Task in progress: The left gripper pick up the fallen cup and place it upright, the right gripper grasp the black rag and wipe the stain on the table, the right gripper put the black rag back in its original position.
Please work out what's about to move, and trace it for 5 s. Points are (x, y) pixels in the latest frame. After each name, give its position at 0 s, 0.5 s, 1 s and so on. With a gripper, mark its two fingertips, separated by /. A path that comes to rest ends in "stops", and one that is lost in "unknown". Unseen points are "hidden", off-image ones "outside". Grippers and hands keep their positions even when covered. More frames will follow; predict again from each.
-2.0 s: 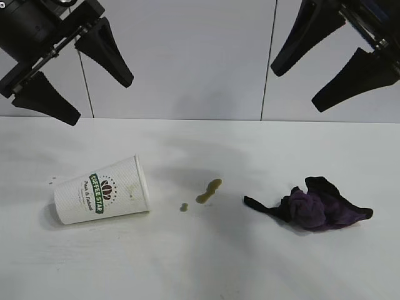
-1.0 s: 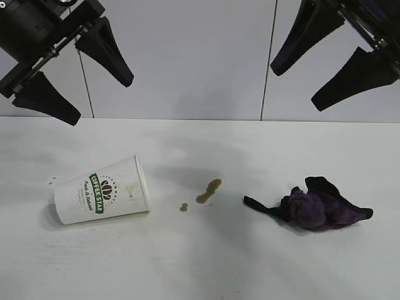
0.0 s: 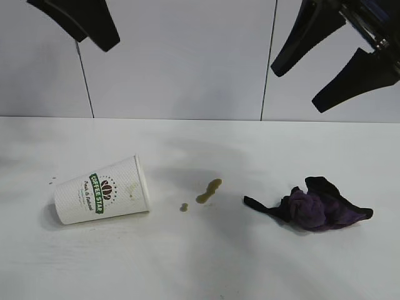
white paper coffee cup: (103, 192) (103, 192) (103, 192) (103, 192) (103, 192) (103, 192) (104, 190) (102, 172) (89, 106) (70, 62) (80, 85)
left gripper: (112, 47)/(82, 41) (116, 99)/(95, 88) (120, 151)/(109, 135) (123, 197)/(119, 177) (124, 214)/(120, 190) (126, 218)/(121, 193) (127, 213)/(121, 192) (125, 187)/(119, 169) (112, 106)/(108, 95) (87, 50)/(85, 45) (94, 76)/(91, 70)
right gripper: (276, 73)/(317, 109) (281, 80)/(324, 114) (287, 86)/(330, 119) (290, 90)/(334, 122) (287, 87)/(332, 119) (286, 86)/(331, 118) (286, 86)/(331, 118) (287, 86)/(331, 119) (287, 86)/(331, 119) (286, 85)/(330, 118) (285, 84)/(328, 116)

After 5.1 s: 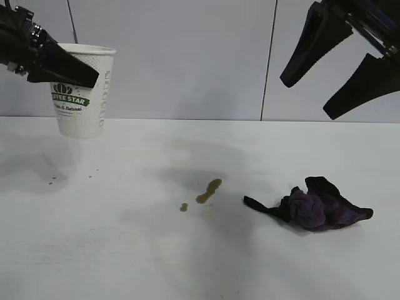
white paper coffee cup: (82, 89) (80, 114) (80, 131) (80, 147) (77, 153) (74, 156) stops
left gripper: (96, 81)/(93, 75) (100, 109)/(94, 101) (100, 126)/(94, 117) (100, 144)/(94, 133) (95, 158)/(87, 142) (69, 186)/(64, 161) outside outside outside outside outside

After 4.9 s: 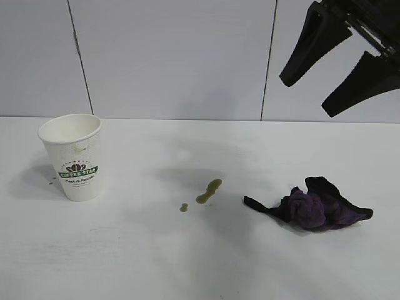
black and purple rag: (316, 206) (316, 206) (311, 207) (303, 209) (296, 211) (279, 184) (254, 167) (197, 198) (190, 205) (214, 191) (238, 180)
right gripper: (284, 83)/(326, 113) (311, 112)/(355, 130) (307, 144)/(344, 155) (296, 177)/(323, 183) (285, 209)/(302, 211) (264, 182)/(280, 185) (236, 164)/(251, 168) (181, 192)/(196, 196) (180, 200)/(194, 203) (206, 186)/(219, 190) (231, 175)/(244, 178)

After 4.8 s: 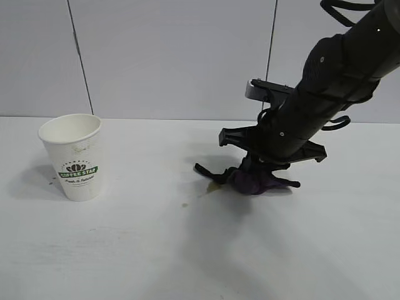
black and purple rag: (249, 178) (215, 186) (198, 199) (196, 198) (214, 183) (256, 189) (272, 196) stops
right gripper: (242, 172)/(255, 176) (207, 181)/(221, 184) (189, 193)/(202, 197) (186, 193)/(199, 197) (204, 179)/(217, 182) (240, 184)/(255, 187) (257, 193)/(272, 195) (250, 196)/(287, 196) outside outside outside

